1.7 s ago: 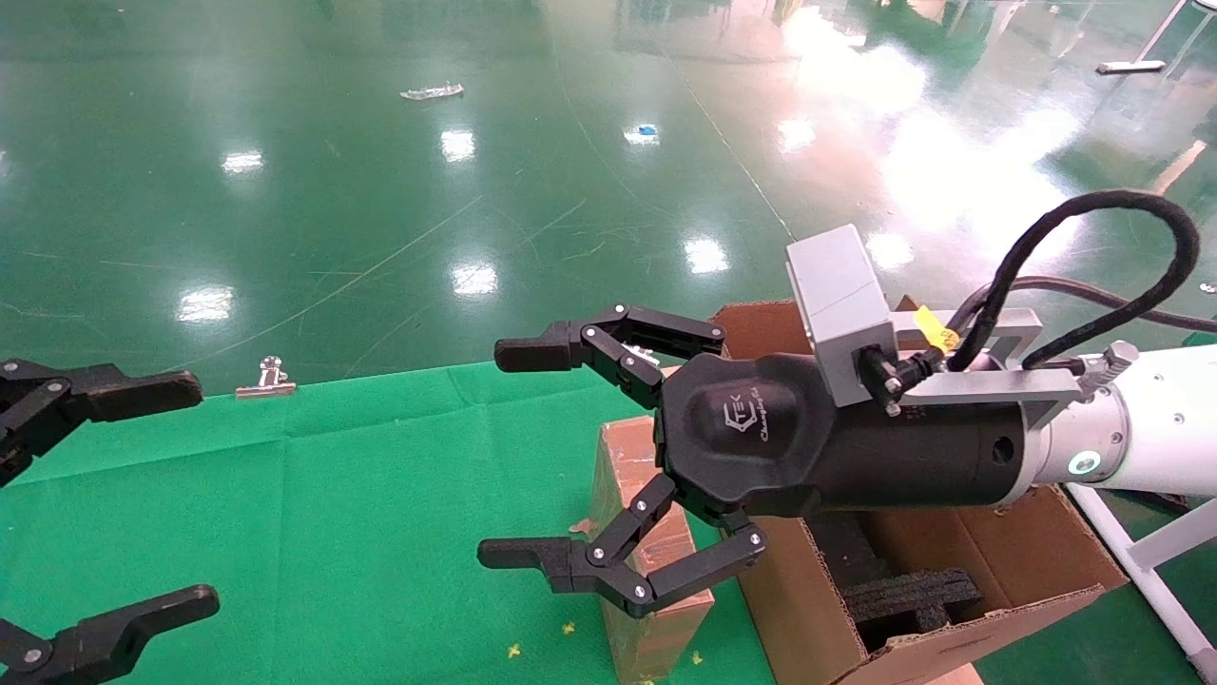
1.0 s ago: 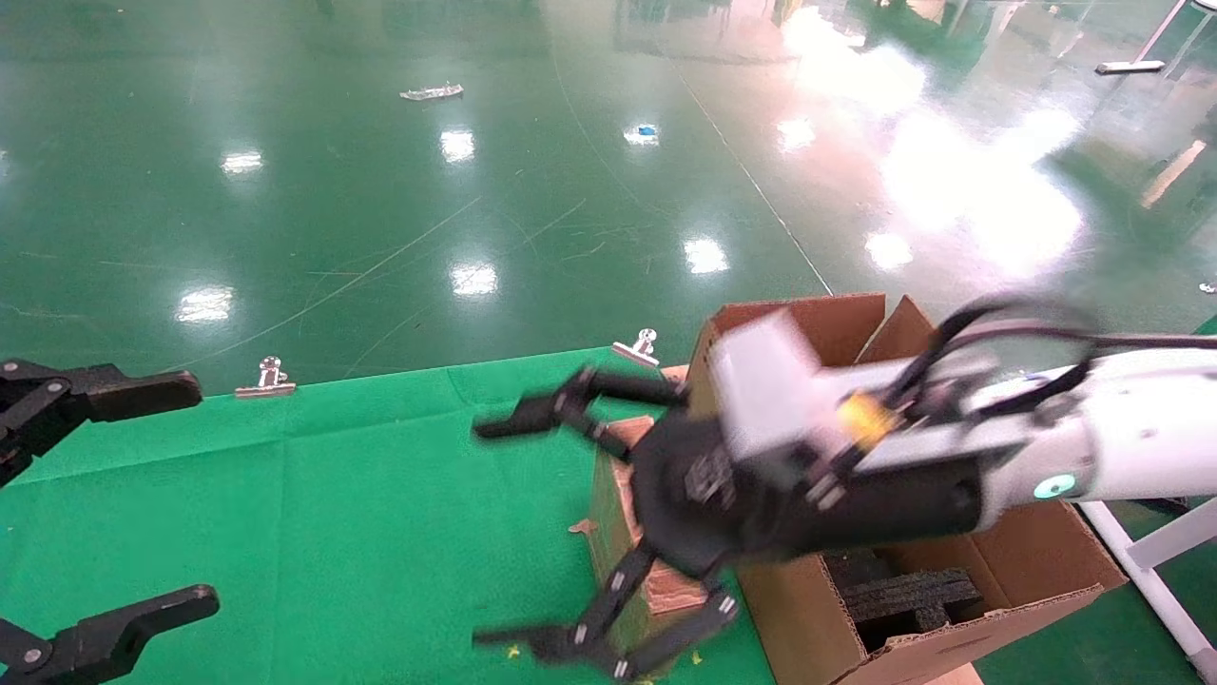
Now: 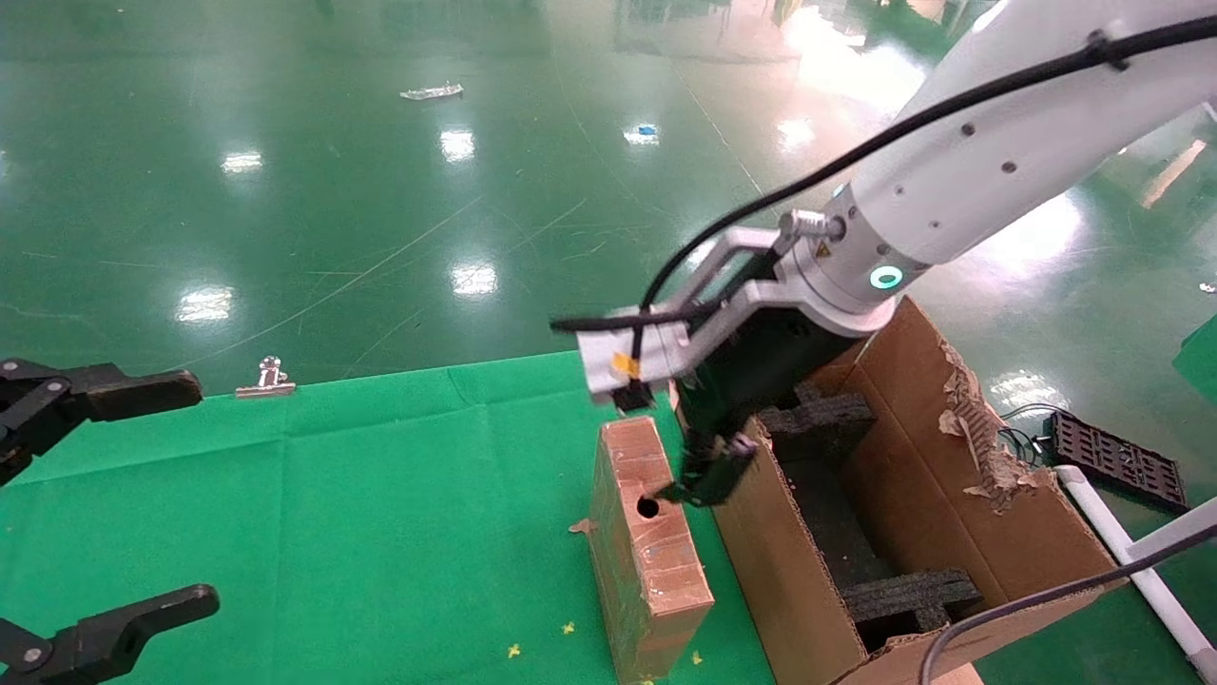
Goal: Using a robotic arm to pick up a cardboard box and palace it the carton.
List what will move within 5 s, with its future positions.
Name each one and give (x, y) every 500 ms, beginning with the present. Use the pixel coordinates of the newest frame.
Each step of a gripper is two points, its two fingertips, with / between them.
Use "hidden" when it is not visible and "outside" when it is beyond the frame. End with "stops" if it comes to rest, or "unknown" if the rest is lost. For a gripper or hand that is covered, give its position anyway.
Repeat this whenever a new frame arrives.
small cardboard box: (646, 554) (646, 554) (646, 554) (646, 554) (649, 552) (656, 552) (643, 526) (782, 419) (960, 293) (976, 421) (946, 445)
left gripper: (200, 390)/(217, 599) (200, 390)/(217, 599) (200, 390)/(217, 599) (200, 390)/(217, 599) (200, 390)/(217, 599) (213, 398)/(230, 578) (237, 425)/(248, 530) (244, 447)/(250, 503) (247, 466)/(249, 481) (247, 453)/(253, 499) (229, 429)/(239, 537)
right gripper: (646, 400)/(646, 497) (661, 411)/(657, 519) (675, 451)/(654, 534) (669, 507)/(625, 556) (675, 540)/(627, 581) (685, 560)/(640, 584) (679, 505)/(644, 525) (822, 391)/(792, 408) (1004, 266)/(976, 280) (1012, 375)/(983, 398) (973, 411)/(939, 435)

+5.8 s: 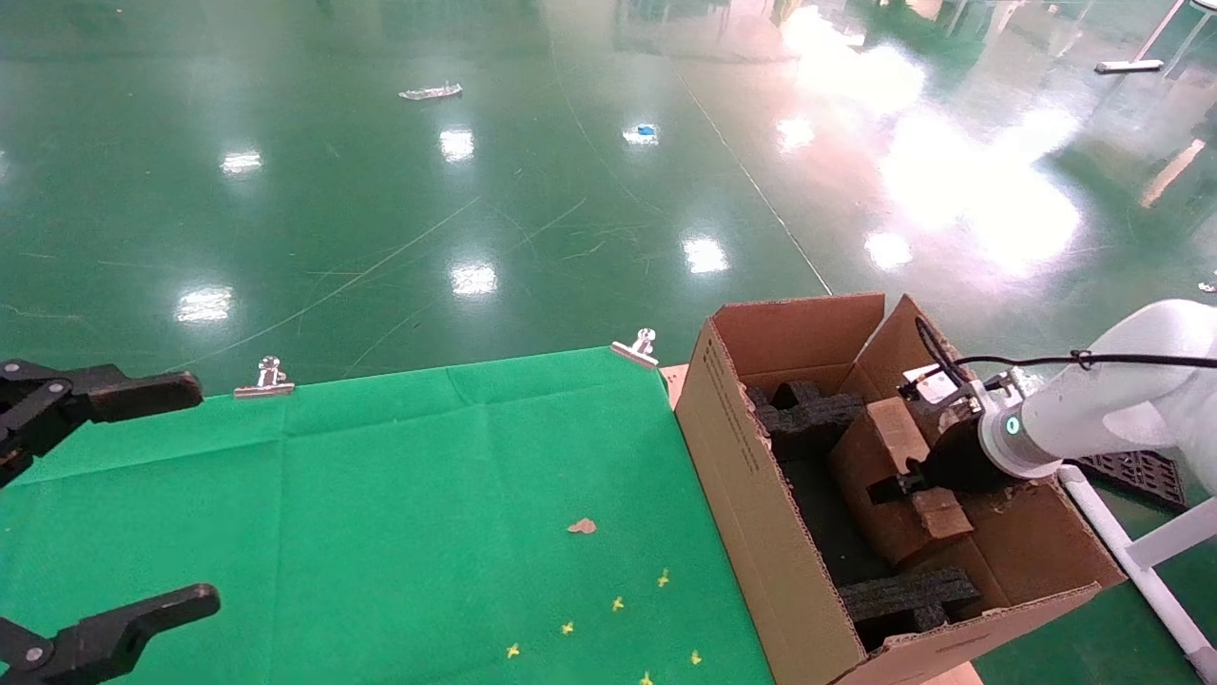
small cardboard box: (899, 483) (899, 483) (905, 489) (885, 504) (877, 510) stops
right gripper: (911, 470)/(869, 495) (913, 468)/(873, 493) (922, 474)/(882, 495) (922, 471)/(871, 496) (894, 414)/(839, 443) (848, 322)/(791, 354) (802, 229)/(744, 264) (708, 217)/(654, 266) (606, 263)/(562, 352) (529, 315)/(499, 465) (495, 357)/(479, 560)

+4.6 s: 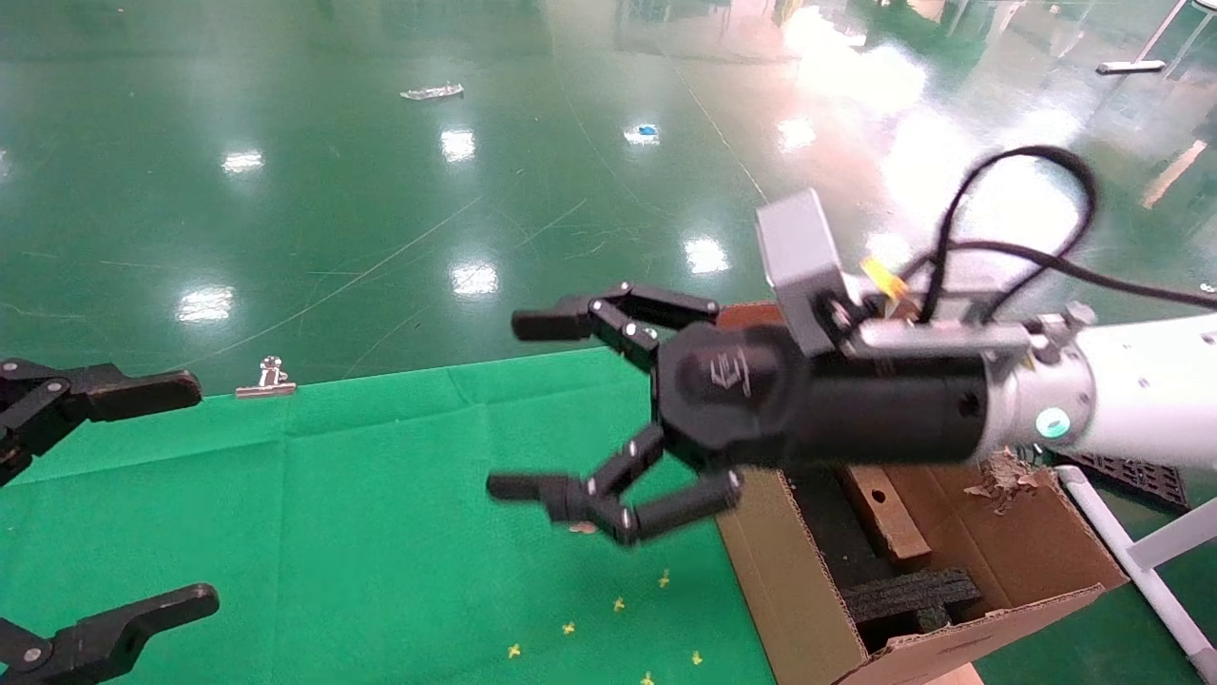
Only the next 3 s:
right gripper: (513, 325)/(487, 487) (491, 365)/(477, 578) (494, 358)/(479, 559) stops

